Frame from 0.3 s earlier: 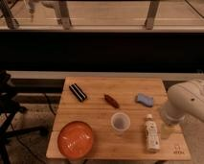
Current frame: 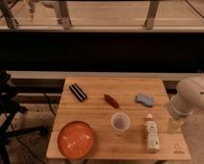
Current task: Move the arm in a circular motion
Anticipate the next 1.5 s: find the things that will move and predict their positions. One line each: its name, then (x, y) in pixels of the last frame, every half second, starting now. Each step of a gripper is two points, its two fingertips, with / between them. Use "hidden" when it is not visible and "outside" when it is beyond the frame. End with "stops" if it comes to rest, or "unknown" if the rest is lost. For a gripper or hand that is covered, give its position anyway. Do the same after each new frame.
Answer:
robot's right gripper: (171, 131)/(164, 106) (160, 109)/(156, 89) (140, 98)/(139, 78) (122, 98)/(118, 79)

